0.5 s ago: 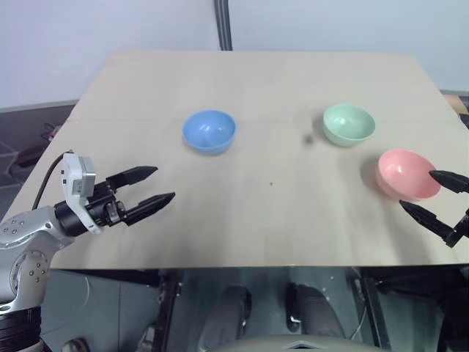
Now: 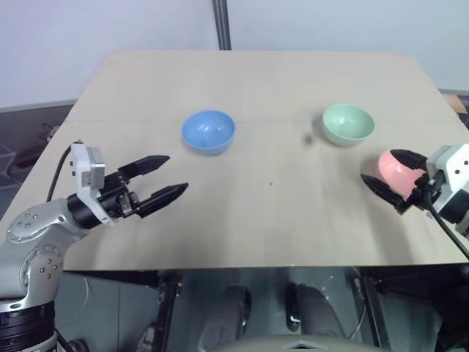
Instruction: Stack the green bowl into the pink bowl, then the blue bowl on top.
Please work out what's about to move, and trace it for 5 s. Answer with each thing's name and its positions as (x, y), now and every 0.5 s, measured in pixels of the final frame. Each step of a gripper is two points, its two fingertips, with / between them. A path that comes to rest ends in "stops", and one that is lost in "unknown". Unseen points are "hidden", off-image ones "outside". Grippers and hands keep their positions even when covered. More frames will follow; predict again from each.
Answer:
pink bowl: (407, 175) (363, 170) (319, 165) (281, 160) (281, 160) (276, 159) (276, 159) (283, 158) stops
green bowl: (349, 125) (345, 124) (342, 124) (339, 123) (339, 123) (347, 111) (273, 133) (283, 147) (281, 153) stops
blue bowl: (209, 132) (206, 133) (203, 133) (200, 133) (200, 133) (191, 135) (195, 133) (201, 132) (196, 133) (217, 135) (276, 144)
left gripper: (170, 157)/(188, 184) (182, 165)/(197, 196) (194, 173)/(205, 208) (204, 183)/(213, 220) (206, 177)/(215, 214) (207, 180)/(217, 215) (204, 171)/(218, 205) (184, 140)/(208, 166) (192, 136)/(209, 155) (225, 149)/(229, 157) (274, 157)/(276, 170)
right gripper: (390, 151)/(361, 175) (346, 160)/(325, 177) (303, 168)/(290, 179) (266, 174)/(261, 184) (328, 114)/(311, 132) (331, 128)/(326, 132) (278, 155)/(270, 164) (297, 132)/(282, 155) (313, 136)/(293, 164) (323, 134)/(300, 161) (333, 131)/(308, 156)

